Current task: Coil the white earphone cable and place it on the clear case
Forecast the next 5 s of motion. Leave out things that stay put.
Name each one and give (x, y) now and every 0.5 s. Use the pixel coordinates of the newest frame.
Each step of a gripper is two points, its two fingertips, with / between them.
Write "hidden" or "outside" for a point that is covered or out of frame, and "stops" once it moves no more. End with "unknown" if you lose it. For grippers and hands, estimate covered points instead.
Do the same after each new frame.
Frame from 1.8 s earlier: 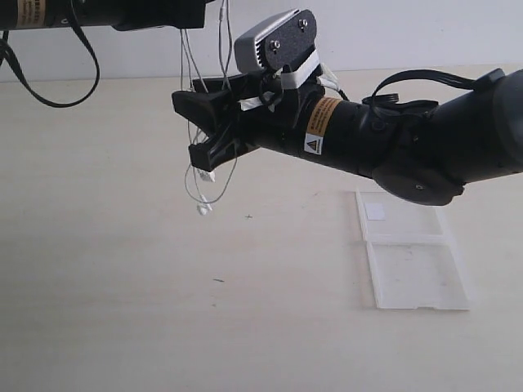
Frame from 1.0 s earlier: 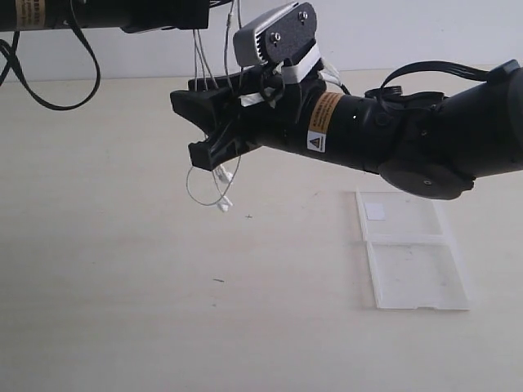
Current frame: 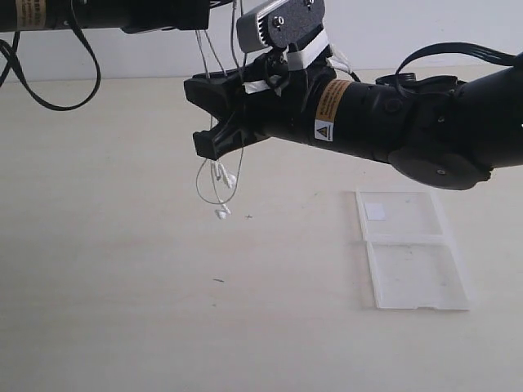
white earphone cable: (221, 105) (226, 103) (228, 99) (225, 95) (218, 94) (211, 92) (211, 93) (216, 95) (227, 92) (240, 100) (267, 88)
robot's left gripper: outside outside outside outside outside outside outside outside outside outside (213, 25)/(213, 25)
robot's right gripper: (188, 88)/(193, 86) (197, 92)/(201, 89) (202, 91)/(207, 89) (204, 112)/(221, 102) (189, 95)/(206, 85) (178, 120)/(221, 89) (171, 138)/(222, 99) (164, 112)/(219, 79) (188, 87)/(206, 78) (209, 90)/(213, 88) (254, 77)/(259, 75)

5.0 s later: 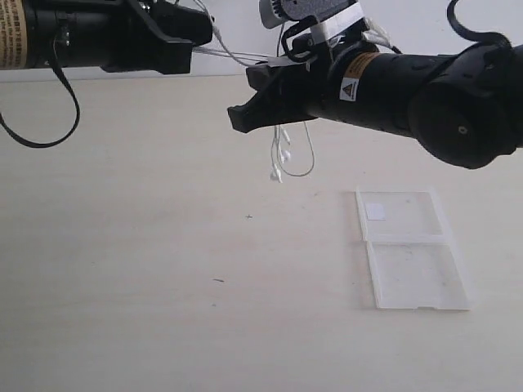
white earphone cable: (267, 88) (294, 91) (368, 96) (433, 131) (452, 168) (436, 188) (422, 194) (428, 219) (419, 235) (415, 245) (416, 248)
robot's left gripper: (213, 25)/(213, 25) (184, 36)/(228, 60) (189, 108)/(229, 140) (191, 140)/(222, 160) (219, 150)/(243, 169) (220, 165)/(243, 185) (220, 165)/(243, 186) (220, 168)/(242, 189) stops
robot's right gripper: (254, 77)/(259, 75) (281, 85)/(285, 83) (364, 81)/(369, 79) (439, 120)/(444, 118) (467, 164)/(474, 165) (454, 182)/(461, 183) (437, 188)/(445, 190) (447, 211)/(455, 214) (428, 225)/(435, 228) (433, 241)/(440, 243) (416, 234)/(462, 245)

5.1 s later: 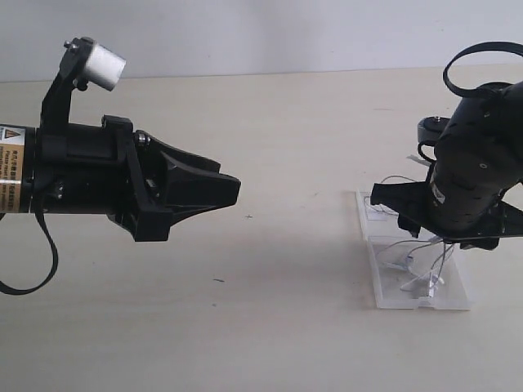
white earphone cable: (417, 248) (416, 248) (415, 250) (414, 249) (415, 249) (416, 249) (416, 248) (415, 247) (413, 245) (412, 242) (412, 237)
robot's left gripper: (219, 172)/(242, 193) (219, 172)/(242, 193) (219, 172)/(242, 193) (219, 172)/(242, 193) (219, 172)/(242, 193) (219, 172)/(242, 193) (219, 174)/(241, 195) (219, 176)/(241, 199) (218, 176)/(240, 199) (257, 142)/(280, 177) (348, 177)/(371, 224)
robot's right gripper: (415, 233)/(463, 245) (404, 240)/(452, 247) (405, 241)/(468, 248) (427, 264)/(494, 260) (414, 248)/(479, 247) (420, 245)/(483, 239) (419, 242)/(478, 227) (443, 259)/(499, 240) (424, 263)/(469, 240) (407, 238)/(450, 216) (410, 237)/(454, 216)

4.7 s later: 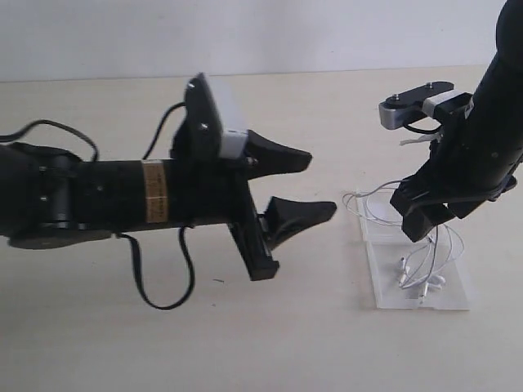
white earphone cable: (412, 242) (412, 234) (414, 228) (416, 229) (425, 235) (423, 238) (419, 240) (417, 237) stops
robot's left gripper: (307, 161)/(330, 211) (369, 173)/(392, 218) (384, 164)/(385, 165) (378, 177)/(379, 178) (430, 184)/(431, 185) (390, 195)/(423, 220) (403, 174)/(452, 213) (446, 163)/(446, 164) (239, 99)/(239, 100) (91, 108)/(92, 108) outside
robot's right gripper: (408, 237)/(452, 216) (410, 237)/(454, 216) (414, 241)/(456, 219) (419, 216)/(459, 194) (466, 110)/(517, 96) (520, 42)/outside (512, 39)/outside outside outside stops

